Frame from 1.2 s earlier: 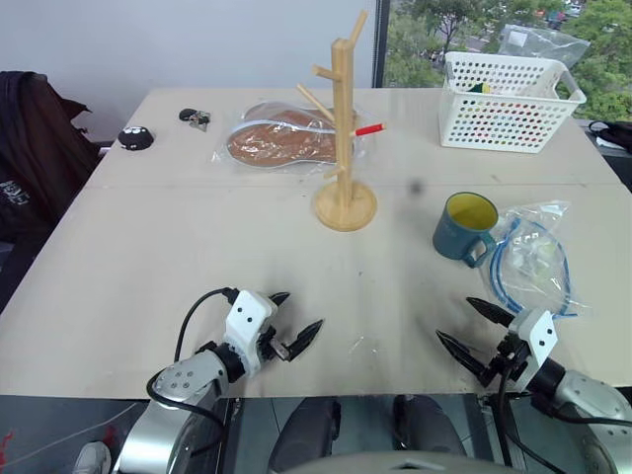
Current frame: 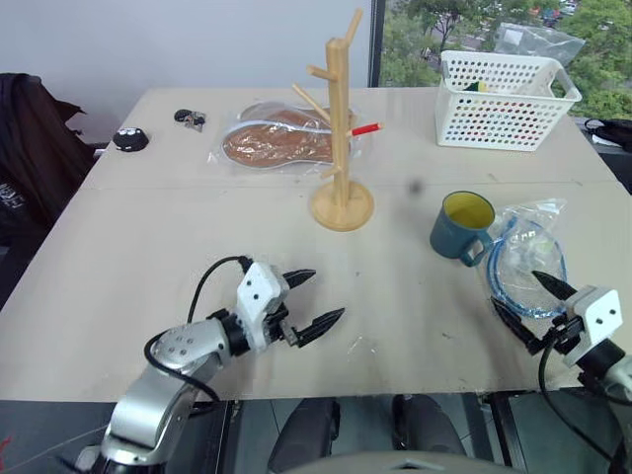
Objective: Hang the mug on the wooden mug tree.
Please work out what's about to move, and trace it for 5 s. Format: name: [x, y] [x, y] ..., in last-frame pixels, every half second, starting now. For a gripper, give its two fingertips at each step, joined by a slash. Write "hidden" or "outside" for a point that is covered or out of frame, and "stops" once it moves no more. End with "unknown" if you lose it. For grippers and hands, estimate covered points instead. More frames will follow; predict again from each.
teal mug with yellow interior: [462, 228] [462, 228] [462, 228] [462, 228] [462, 228] [462, 228] [460, 225] [456, 236] [449, 228] [424, 192] [394, 155]
clear plastic bag with blue cable: [529, 261] [527, 257] [536, 241] [569, 213] [596, 197] [598, 202] [598, 203] [598, 203] [598, 203] hidden hidden
left gripper: [316, 272]/[345, 308] [345, 263]/[369, 311] [355, 263]/[379, 314] [372, 255]/[396, 308] [383, 257]/[410, 311] [380, 257]/[408, 311] [378, 256]/[407, 309] [379, 256]/[408, 310] [356, 244]/[387, 290] [316, 214]/[359, 246] [283, 186]/[339, 207]
right gripper: [532, 271]/[491, 297] [509, 280]/[484, 295] [523, 274]/[516, 278] [567, 237]/[560, 242] [573, 224]/[541, 239] [500, 243]/[469, 252] [477, 247]/[457, 253] [481, 242]/[468, 249] [483, 219]/[474, 227] [449, 167]/[444, 174] [400, 112]/[398, 118]

